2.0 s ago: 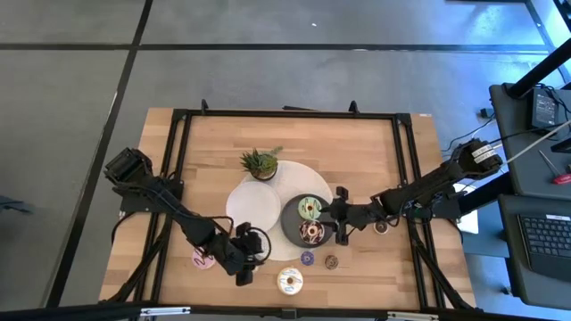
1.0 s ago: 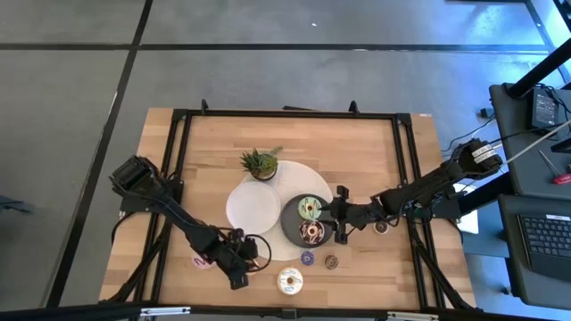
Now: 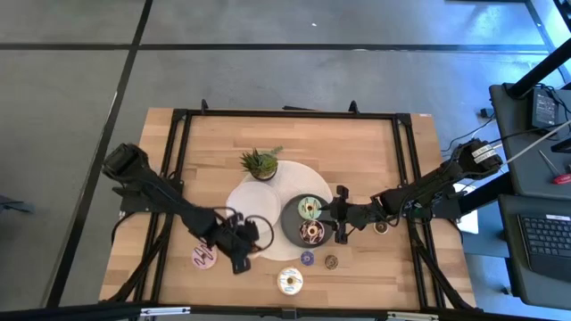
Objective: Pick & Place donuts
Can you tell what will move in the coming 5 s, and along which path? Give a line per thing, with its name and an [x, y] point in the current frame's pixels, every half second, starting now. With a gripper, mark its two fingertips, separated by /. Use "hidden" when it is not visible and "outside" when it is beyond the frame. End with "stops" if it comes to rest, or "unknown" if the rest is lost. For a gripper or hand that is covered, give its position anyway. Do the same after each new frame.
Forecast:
robot's left gripper: [254, 247]/[254, 248] [254, 198]/[254, 199] [251, 203]/[251, 204] [251, 202]/[251, 204] [249, 202]/[252, 206] [248, 201]/[251, 207] [265, 203]/[268, 209] [269, 203]/[272, 209] stops
robot's right gripper: [319, 221]/[319, 210] [319, 221]/[319, 210] [319, 221]/[319, 210] [319, 221]/[319, 210] [319, 221]/[319, 210] [321, 228]/[320, 218] [342, 224]/[343, 214] [372, 216]/[378, 209] [382, 223]/[389, 216] [381, 227]/[388, 220] [381, 223]/[381, 222]

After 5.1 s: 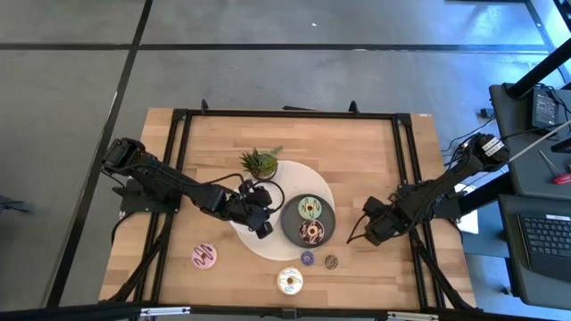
small chocolate-glazed donut: hidden [327, 205] [317, 197] [308, 195] [303, 196] [301, 196] [301, 196] [300, 196] [300, 196] hidden hidden
robot's left gripper: [272, 204]/[275, 210] [287, 205]/[289, 210] [299, 205]/[301, 211] [297, 198]/[302, 208] [297, 193]/[303, 203] [297, 194]/[303, 204] [299, 194]/[305, 203] [300, 193]/[303, 199] [300, 195]/[301, 198] [285, 209]/[286, 211] [261, 219]/[262, 220]
robot's right gripper: [374, 221]/[375, 221] [332, 204]/[332, 202] [318, 191]/[319, 190] [309, 191]/[309, 189] [303, 195]/[304, 194] [302, 194]/[302, 193] [301, 194]/[302, 193] [301, 196]/[301, 194] [301, 199]/[304, 190] [318, 207]/[321, 196] [319, 206]/[322, 195]

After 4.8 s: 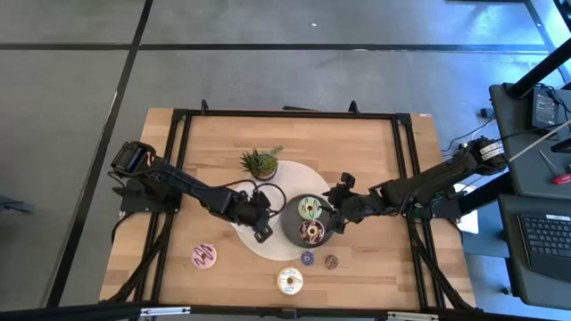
robot's left gripper: [264, 218]/[265, 220] [261, 219]/[262, 221] [262, 219]/[263, 222] [265, 217]/[268, 222] [264, 216]/[268, 222] [263, 219]/[268, 225] [261, 216]/[266, 223] [260, 212]/[264, 219] [261, 204]/[266, 211] [262, 218]/[265, 225] [261, 222]/[261, 231]

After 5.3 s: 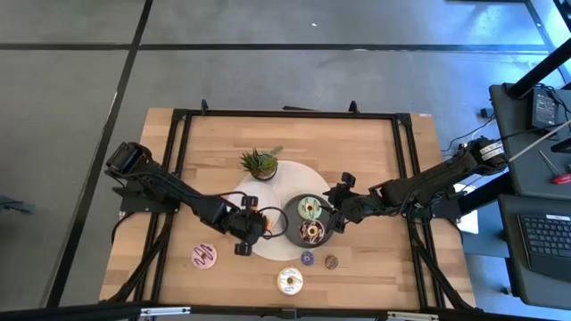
robot's left gripper: [262, 224]/[261, 232] [262, 222]/[261, 228] [262, 221]/[261, 227] [262, 222]/[261, 228] [263, 224]/[262, 229] [265, 225]/[264, 228] [266, 221]/[266, 221] [262, 220]/[262, 220] [259, 219]/[259, 219] [267, 220]/[267, 220] [265, 224]/[265, 224]

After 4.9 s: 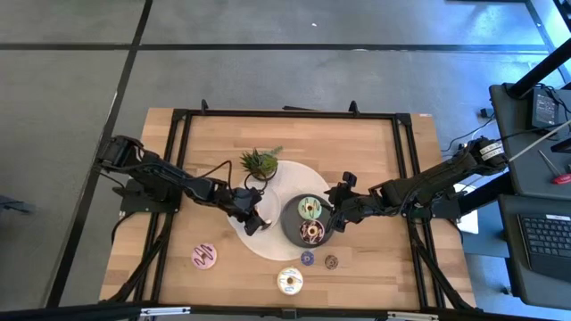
robot's left gripper: [265, 224]/[265, 224] [266, 220]/[266, 220] [265, 218]/[266, 219] [264, 217]/[266, 221] [261, 214]/[265, 218] [259, 212]/[262, 216] [261, 212]/[264, 217] [271, 219]/[273, 224] [283, 229]/[282, 237] [278, 242]/[276, 250] [278, 243]/[276, 251]
robot's right gripper: [321, 205]/[324, 194] [321, 205]/[324, 194] [321, 205]/[324, 194] [321, 205]/[325, 194] [321, 205]/[325, 194] [321, 205]/[325, 194] [321, 205]/[325, 194] [322, 206]/[324, 195] [324, 235]/[323, 223] [317, 234]/[316, 221] [318, 247]/[316, 235]

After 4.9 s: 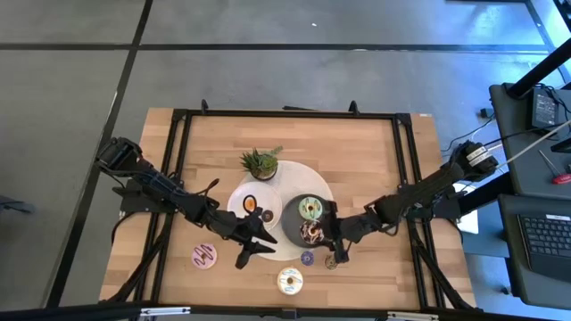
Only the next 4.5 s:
small brown sprinkled donut: [331, 262] [331, 262] [331, 262] [331, 262] [331, 262] hidden [299, 211] [297, 210] [294, 208] [291, 207]
robot's left gripper: [278, 243]/[276, 251] [278, 240]/[277, 247] [277, 240]/[276, 247] [277, 240]/[276, 247] [277, 240]/[276, 247] [280, 231]/[279, 238] [289, 215]/[289, 220] [287, 209]/[288, 213] [287, 206]/[289, 211] [285, 201]/[288, 210]
robot's right gripper: [313, 244]/[311, 231] [336, 257]/[336, 245] [336, 263]/[338, 252] [334, 263]/[334, 257] [333, 261]/[333, 260] [342, 252]/[342, 252] [306, 212]/[306, 212] [299, 207]/[299, 207] stops

